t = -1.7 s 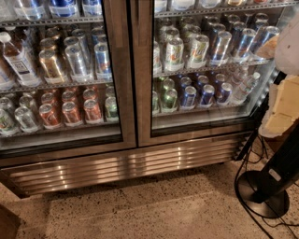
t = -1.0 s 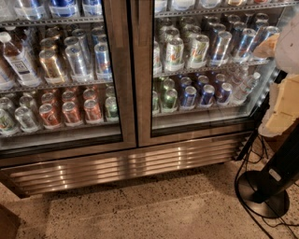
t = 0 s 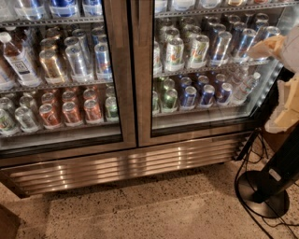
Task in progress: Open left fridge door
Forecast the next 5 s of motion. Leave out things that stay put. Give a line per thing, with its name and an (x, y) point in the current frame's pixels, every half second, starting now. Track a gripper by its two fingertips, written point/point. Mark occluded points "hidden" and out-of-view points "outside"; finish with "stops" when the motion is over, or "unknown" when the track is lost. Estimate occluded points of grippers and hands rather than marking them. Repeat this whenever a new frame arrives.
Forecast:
robot gripper: (249, 54)/(267, 128) (243, 58)/(273, 127) (238, 56)/(270, 123) (234, 55)/(265, 121) (230, 56)/(267, 121) (219, 47)/(254, 110) (211, 47)/(249, 110) (205, 47)/(245, 111) (207, 43)/(241, 112) (210, 41)/(232, 116) (210, 41)/(223, 117)

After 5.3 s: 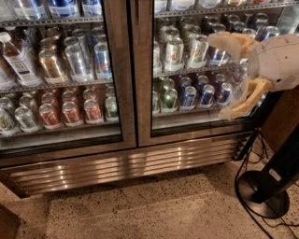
robot gripper: (209, 40)/(221, 115) (196, 44)/(210, 118) (193, 45)/(208, 119) (194, 47)/(205, 123) (183, 48)/(189, 126) (173, 48)/(175, 127) (165, 46)/(168, 124) (150, 44)/(155, 120) (148, 44)/(152, 119) (131, 36)/(130, 106) (124, 32)/(119, 101)

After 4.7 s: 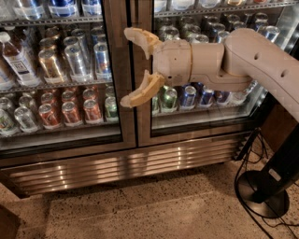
robot gripper: (126, 33)/(122, 102) (123, 31)/(118, 101) (125, 30)/(116, 101) (127, 27)/(113, 98) (128, 20)/(102, 91) (126, 17)/(99, 87) (125, 14)/(96, 84) (125, 11)/(94, 81) (128, 8)/(93, 79) (127, 6)/(91, 77) (118, 4)/(85, 74)

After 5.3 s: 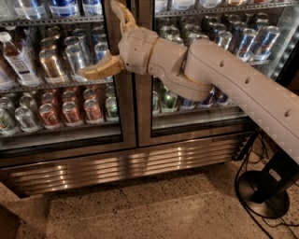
robot gripper: (114, 3)/(79, 72) (122, 1)/(76, 68) (111, 0)/(69, 66) (114, 0)/(72, 67) (121, 0)/(75, 64) (123, 0)/(78, 63) (126, 0)/(80, 62) (120, 0)/(71, 58) (119, 0)/(72, 60) (123, 0)/(73, 60) (123, 0)/(72, 59)

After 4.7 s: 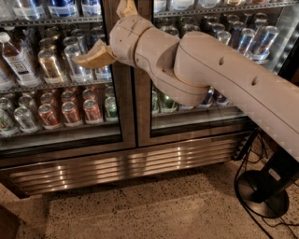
robot gripper: (124, 0)/(74, 59) (123, 0)/(71, 59) (121, 0)/(70, 61) (119, 0)/(70, 63) (116, 0)/(68, 63) (115, 0)/(68, 64) (121, 0)/(74, 64) (124, 0)/(72, 50) (119, 0)/(68, 42) (115, 0)/(65, 37) (116, 0)/(65, 38)

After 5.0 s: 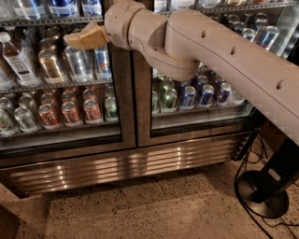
robot gripper: (116, 0)/(65, 38) (113, 0)/(67, 33) (108, 0)/(75, 20) (102, 0)/(86, 7) (100, 0)/(93, 1) (101, 0)/(96, 1) (104, 0)/(100, 0) (107, 0)/(102, 0) stops

